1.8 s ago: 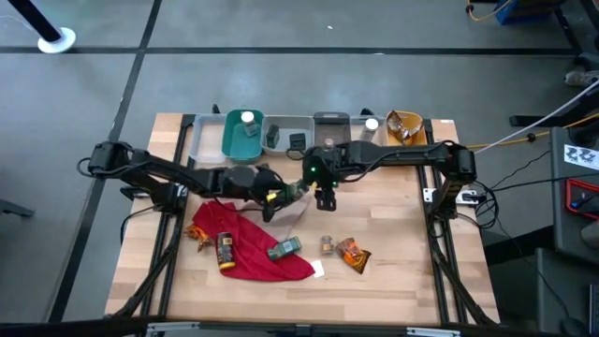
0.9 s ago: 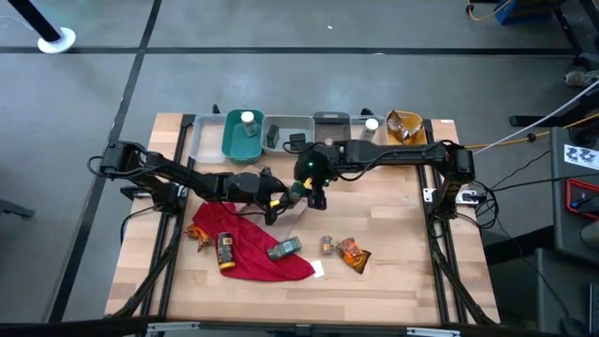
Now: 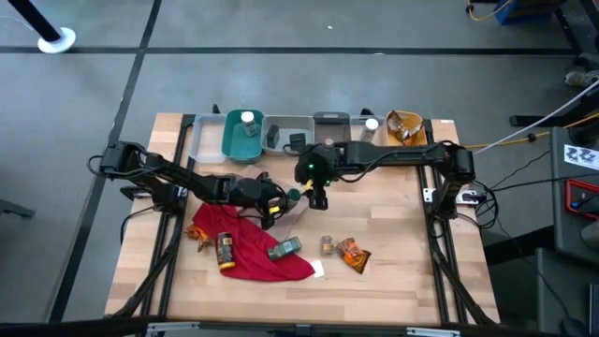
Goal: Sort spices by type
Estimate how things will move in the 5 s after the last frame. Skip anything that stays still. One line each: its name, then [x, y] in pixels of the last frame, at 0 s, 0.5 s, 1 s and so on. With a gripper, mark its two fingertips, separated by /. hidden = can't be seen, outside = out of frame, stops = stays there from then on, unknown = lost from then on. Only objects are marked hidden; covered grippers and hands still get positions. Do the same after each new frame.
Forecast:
robot's left gripper: [288, 197]/[290, 207] [296, 194]/[299, 205] [300, 190]/[304, 200] [299, 193]/[303, 203] [298, 195]/[301, 205] [298, 201]/[301, 210] [299, 199]/[303, 210] [304, 197]/[308, 210] [302, 194]/[306, 207] [299, 182]/[304, 195] [303, 188]/[307, 202]
robot's right gripper: [303, 195]/[302, 182] [323, 170]/[324, 156] [348, 166]/[350, 151] [338, 192]/[339, 180] [328, 200]/[330, 189] [311, 193]/[314, 183] [304, 197]/[306, 186] stops

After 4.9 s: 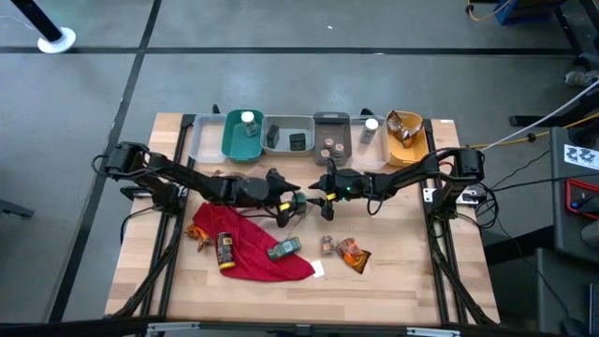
green-capped spice bottle: [299, 202] [299, 202] [299, 201] [299, 198] [290, 186] [257, 148] hidden hidden hidden hidden [216, 133]
robot's left gripper: [301, 189]/[306, 203] [299, 184]/[304, 198] [300, 192]/[304, 206] [300, 192]/[304, 204] [295, 182]/[299, 192] [260, 138]/[267, 147] [222, 115]/[232, 121] [209, 112]/[220, 115] [211, 121]/[222, 123] stops

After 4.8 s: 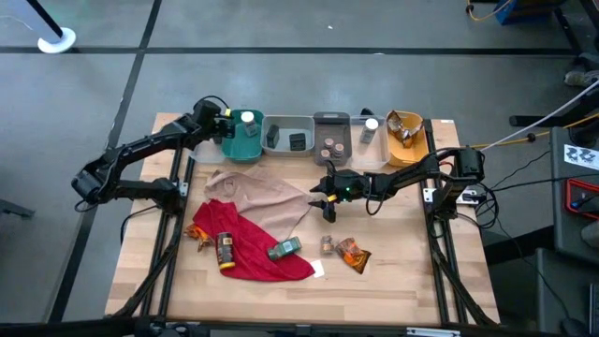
green-capped spice bottle: [284, 248] [284, 248] [284, 248] [284, 248] [284, 248] [284, 248] [284, 248] [283, 248] [281, 247] [279, 243] [277, 228]
robot's left gripper: [211, 122]/[224, 124] [214, 109]/[227, 112] [234, 111]/[246, 115] [249, 122]/[259, 129] [261, 139]/[269, 149] [262, 142]/[270, 152] [262, 142]/[270, 152] [263, 144]/[271, 153] [268, 151]/[274, 163] [270, 162]/[275, 175] [256, 169]/[258, 184]
robot's right gripper: [309, 203]/[310, 192] [310, 213]/[309, 202] [310, 227]/[307, 216] [304, 241]/[300, 228] [300, 244]/[297, 231] [294, 245]/[291, 232] [292, 251]/[289, 239] [294, 250]/[290, 238] [295, 250]/[292, 238] [294, 249]/[291, 239] [289, 233]/[287, 221]

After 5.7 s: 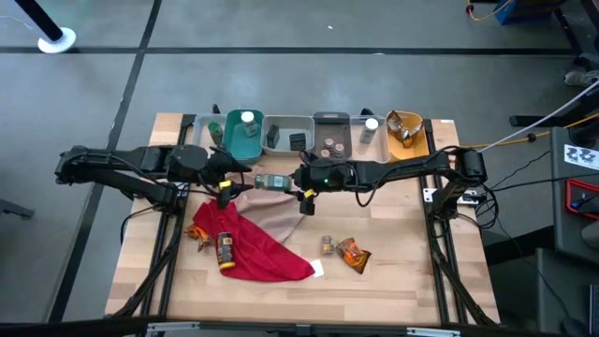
green-capped spice bottle: [273, 183] [273, 182] [272, 182] [270, 182] [265, 181] [259, 181] [238, 163] [217, 145] [212, 143] [213, 147] [213, 148]
robot's left gripper: [252, 171]/[254, 186] [254, 171]/[257, 186] [259, 173]/[261, 188] [265, 173]/[267, 188] [265, 181]/[265, 193] [253, 175]/[254, 187] [212, 149]/[220, 157] [199, 142]/[209, 147] [200, 145]/[210, 150] [208, 147]/[217, 152] [208, 145]/[218, 152]

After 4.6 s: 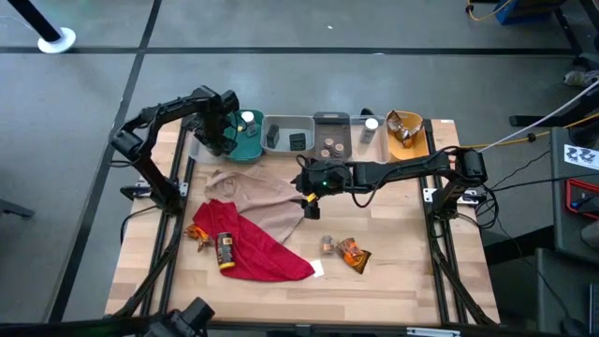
robot's left gripper: [208, 147]/[217, 153] [206, 146]/[216, 154] [198, 146]/[209, 154] [196, 160]/[210, 164] [197, 182]/[210, 185] [214, 196]/[227, 200] [215, 209]/[228, 213] [229, 192]/[241, 198] [231, 188]/[242, 194] [246, 136]/[258, 142] [243, 118]/[253, 125]
robot's right gripper: [290, 199]/[291, 183] [291, 199]/[292, 183] [291, 199]/[292, 183] [294, 200]/[295, 184] [298, 204]/[298, 188] [303, 196]/[305, 180] [307, 194]/[309, 179] [306, 194]/[307, 178] [303, 190]/[305, 174] stops

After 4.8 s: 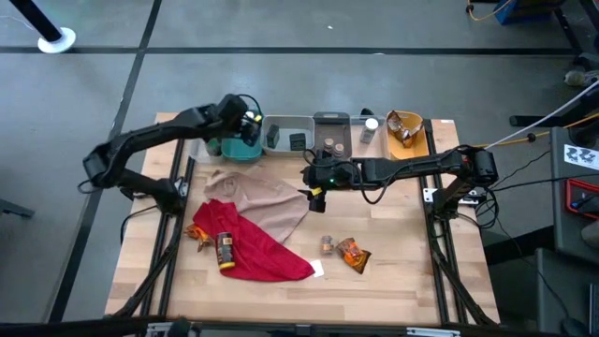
robot's left gripper: [239, 120]/[251, 127] [242, 118]/[252, 125] [245, 111]/[255, 118] [245, 111]/[255, 118] [246, 115]/[254, 120] [252, 109]/[260, 113] [273, 121]/[279, 127] [287, 175]/[291, 184] [295, 193]/[298, 203] stops
robot's right gripper: [298, 189]/[301, 172] [299, 189]/[301, 173] [299, 189]/[301, 173] [298, 190]/[301, 173] [299, 190]/[301, 173] [305, 188]/[307, 172] [321, 179]/[325, 163] [321, 183]/[326, 167] [321, 188]/[324, 172] [320, 190]/[323, 174] [318, 194]/[321, 179]

